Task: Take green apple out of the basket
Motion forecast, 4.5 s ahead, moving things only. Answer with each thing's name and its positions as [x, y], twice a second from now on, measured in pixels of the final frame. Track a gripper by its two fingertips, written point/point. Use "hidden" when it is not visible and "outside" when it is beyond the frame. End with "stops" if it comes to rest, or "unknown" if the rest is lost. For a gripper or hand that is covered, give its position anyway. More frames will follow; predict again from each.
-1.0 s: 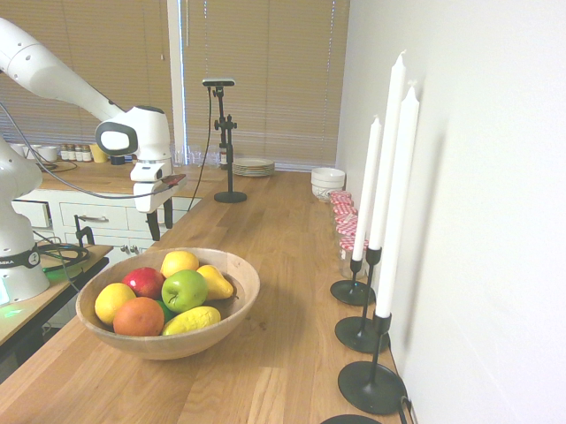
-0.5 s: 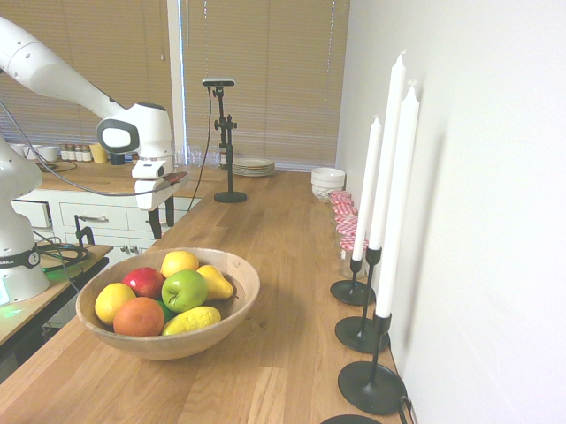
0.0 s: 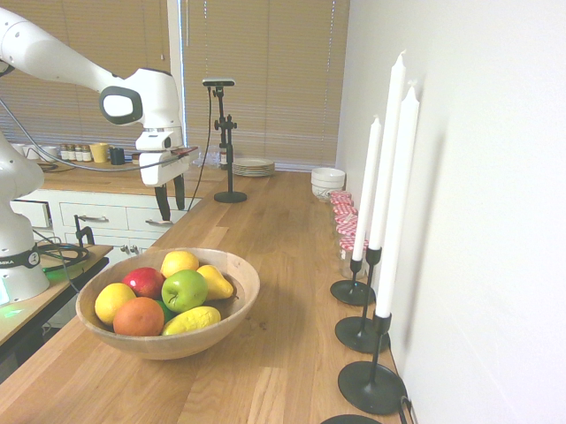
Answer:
green apple: [185, 291] [185, 291] [185, 291] [185, 291] [186, 289] [188, 284] [223, 187] [232, 173] [228, 211] [234, 234]
robot gripper: [166, 221]/[181, 209] [162, 234]/[186, 219] [167, 267]/[195, 247] [172, 293]/[200, 269] [173, 305]/[200, 279] [177, 302]/[199, 280] [217, 201]/[228, 184] [228, 184]/[234, 170] [224, 222]/[232, 208] [230, 245]/[236, 231]

